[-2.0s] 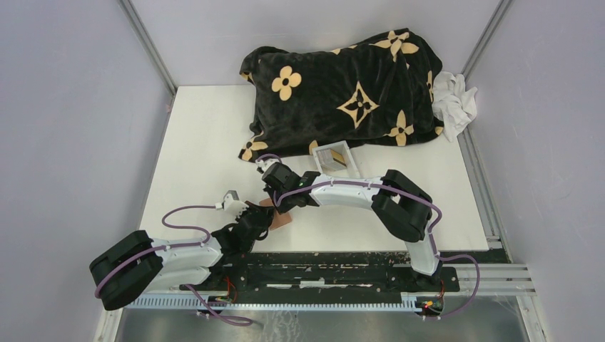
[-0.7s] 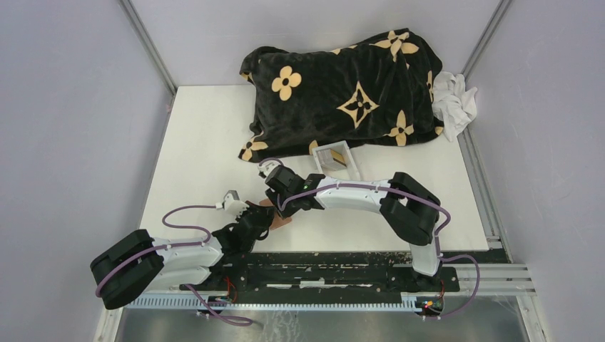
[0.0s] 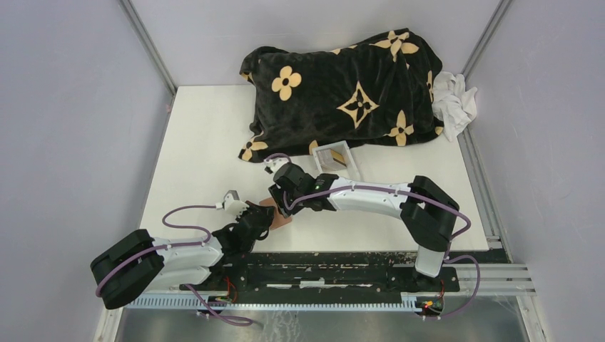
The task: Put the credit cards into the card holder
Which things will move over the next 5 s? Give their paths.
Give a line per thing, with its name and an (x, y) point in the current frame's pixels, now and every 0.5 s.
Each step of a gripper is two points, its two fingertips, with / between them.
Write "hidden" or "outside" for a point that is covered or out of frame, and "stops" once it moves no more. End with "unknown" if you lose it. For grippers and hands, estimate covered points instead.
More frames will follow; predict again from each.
robot's right gripper: (280, 210)/(288, 204) (284, 193)/(294, 190) (283, 203)/(292, 201) (282, 203)/(291, 202) (279, 206)/(288, 205) (278, 208)/(287, 206) (278, 208)/(286, 206) (277, 208)/(285, 206) (276, 207)/(283, 206) (275, 206)/(281, 205) (273, 207)/(278, 207)

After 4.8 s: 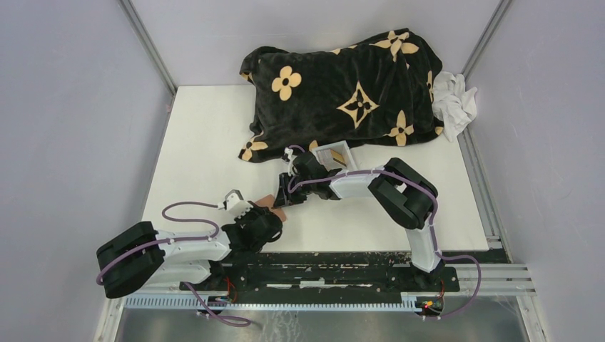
robot's left gripper: (266, 208)/(266, 208) (262, 210)/(262, 210) (257, 210)/(259, 208) (254, 215)/(255, 214) stops

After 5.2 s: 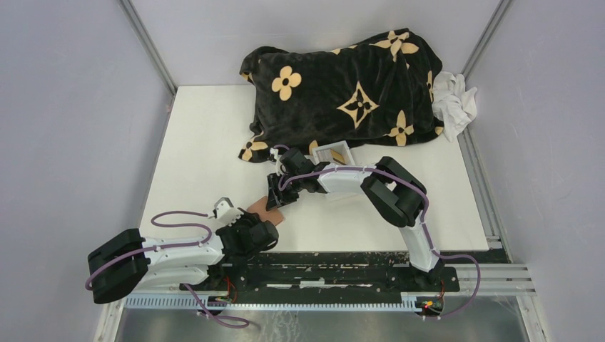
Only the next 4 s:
robot's left gripper: (255, 214)/(255, 214) (255, 213)/(255, 213) (255, 213)/(255, 213) (254, 213)/(254, 213) (254, 212)/(254, 212) (256, 189)/(262, 185) (249, 165)/(275, 155) (233, 157)/(258, 148) unknown
robot's right gripper: (268, 210)/(275, 208) (268, 210)/(275, 208) (269, 212)/(276, 210) (269, 213)/(274, 212) (269, 213)/(274, 212) (270, 209)/(284, 202) (291, 162)/(314, 147) (364, 145)/(392, 143) unknown

